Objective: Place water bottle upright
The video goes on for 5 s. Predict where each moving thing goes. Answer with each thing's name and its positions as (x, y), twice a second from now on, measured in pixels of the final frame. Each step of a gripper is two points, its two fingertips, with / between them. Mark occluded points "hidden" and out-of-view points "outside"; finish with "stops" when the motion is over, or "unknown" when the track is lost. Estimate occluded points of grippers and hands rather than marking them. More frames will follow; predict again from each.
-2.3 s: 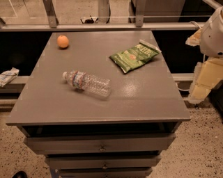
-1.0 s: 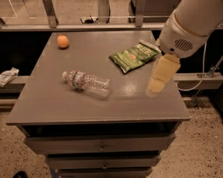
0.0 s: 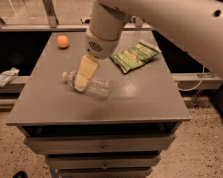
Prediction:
clear plastic water bottle: (89, 83) (89, 83) (89, 83) (89, 83) (87, 84) (88, 78) (88, 67) (87, 54) (90, 48) (95, 50) (98, 53)
robot gripper with yellow fingers: (79, 90)/(85, 78) (73, 92)/(83, 77) (72, 95)/(83, 77) (70, 95)/(83, 77) (77, 91)/(82, 80) (77, 84)/(83, 73) (75, 72)/(82, 62) (74, 58)/(82, 47) (77, 50)/(86, 39) (84, 53)/(94, 41) (86, 56)/(99, 44)

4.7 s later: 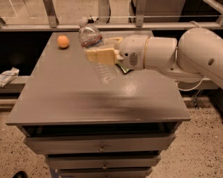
clear plastic water bottle: (97, 51) (98, 54) (100, 55) (105, 55) (109, 60) (111, 66) (113, 71) (115, 75) (116, 77) (116, 78) (115, 79)
robot gripper with yellow fingers: (86, 54)/(97, 42) (87, 56)/(99, 45) (89, 57)/(101, 46) (95, 58)/(109, 48) (98, 62)/(113, 52) (101, 68)/(116, 57) (103, 73)/(119, 63) (104, 76)/(121, 66) (106, 79)/(123, 68) (106, 80)/(123, 69) (105, 82)/(122, 70)

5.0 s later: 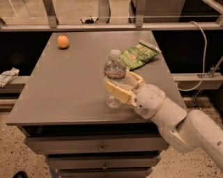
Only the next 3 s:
robot gripper with yellow fingers: (105, 82)/(122, 70) (103, 83)/(120, 71) (102, 83)/(120, 71) (100, 86)/(122, 69) (97, 101)/(131, 67) (102, 100)/(137, 64) (115, 93)/(146, 57)

